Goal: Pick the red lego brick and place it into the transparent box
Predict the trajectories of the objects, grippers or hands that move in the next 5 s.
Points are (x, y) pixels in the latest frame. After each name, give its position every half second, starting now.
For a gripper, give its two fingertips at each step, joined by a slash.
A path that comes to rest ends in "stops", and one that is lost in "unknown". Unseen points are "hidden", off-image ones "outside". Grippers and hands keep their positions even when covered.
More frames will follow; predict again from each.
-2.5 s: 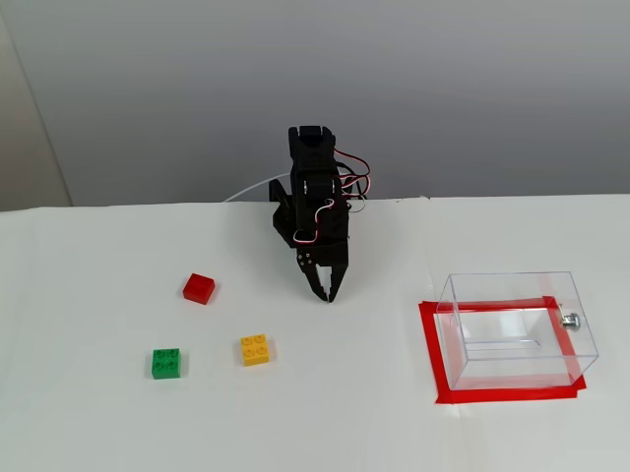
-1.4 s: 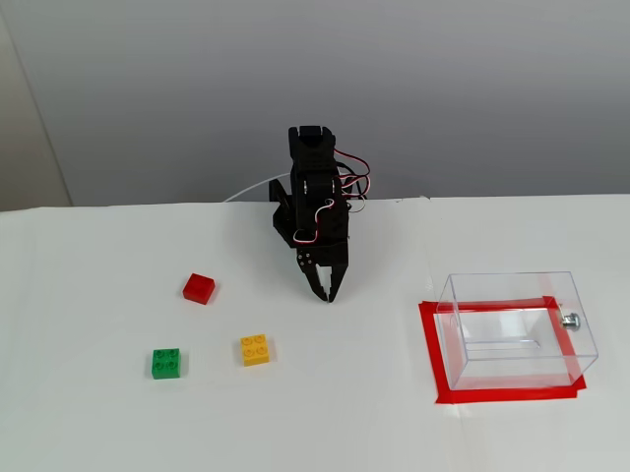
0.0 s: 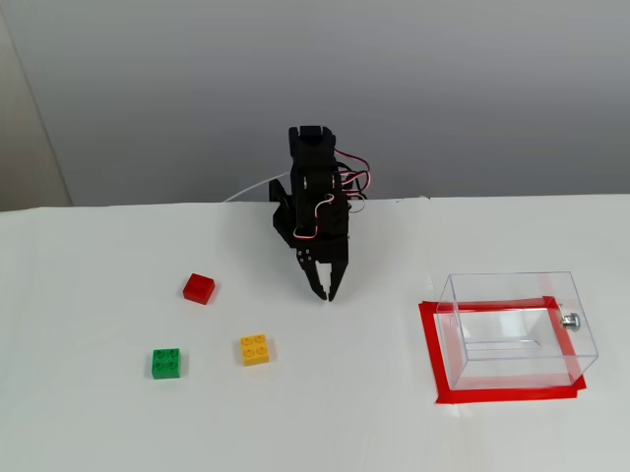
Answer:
gripper: (326, 303)/(326, 303) (309, 293)/(309, 293) (288, 284)/(288, 284) (267, 283)/(267, 283) (242, 270)/(242, 270) (212, 278)/(212, 278) (205, 276)/(198, 272) (215, 276)/(175, 260) (218, 283)/(177, 268) (216, 289)/(176, 274) (220, 293)/(181, 278)

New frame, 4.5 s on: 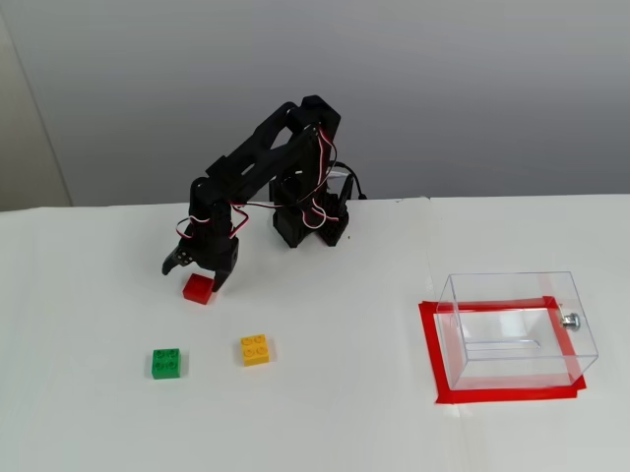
red lego brick: (199, 288) (199, 288) (199, 288) (196, 291) (193, 294) (194, 292) (215, 292) (260, 293) (322, 288) (395, 275) (454, 251)
gripper: (216, 289)/(176, 274) (220, 293)/(181, 278) (222, 293)/(186, 278) (222, 294)/(206, 287) (210, 297)/(195, 288) (209, 294)/(194, 283) (221, 303)/(205, 292) (265, 306)/(244, 299) (338, 300)/(313, 300) (402, 284)/(380, 291) (456, 248)/(441, 261)

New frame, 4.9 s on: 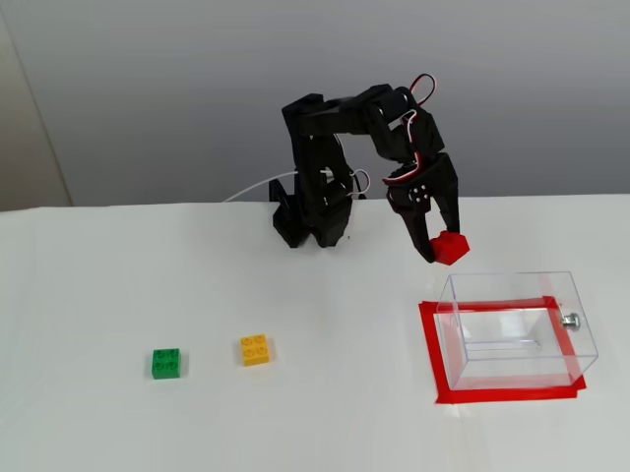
red lego brick: (449, 248) (477, 262) (493, 271) (507, 279) (521, 287) (503, 331) (502, 350) stops
gripper: (451, 252)/(435, 264) (474, 259)/(461, 272) (499, 266)/(488, 280) (514, 279)/(505, 293) (514, 277)/(505, 292) (512, 280)/(499, 303) (509, 279)/(508, 281) (490, 266)/(490, 266) (432, 243)/(432, 243) (371, 214)/(371, 214) (341, 227)/(341, 227)

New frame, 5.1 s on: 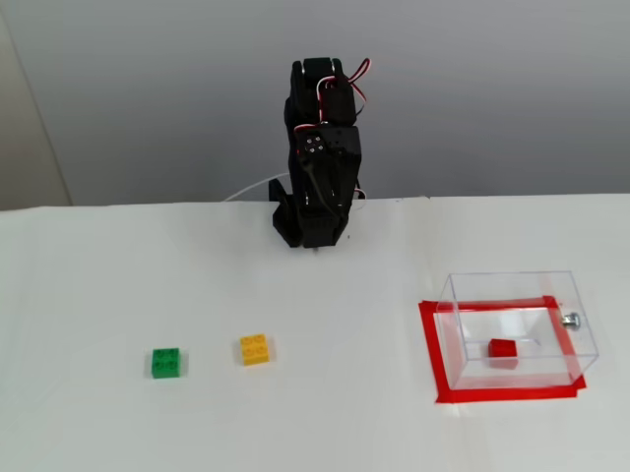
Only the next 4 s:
gripper: (341, 230)/(341, 230) (333, 249)/(333, 249) (326, 287)/(325, 287) (326, 324)/(326, 324) (325, 328)/(325, 328) (324, 308)/(324, 308) stops

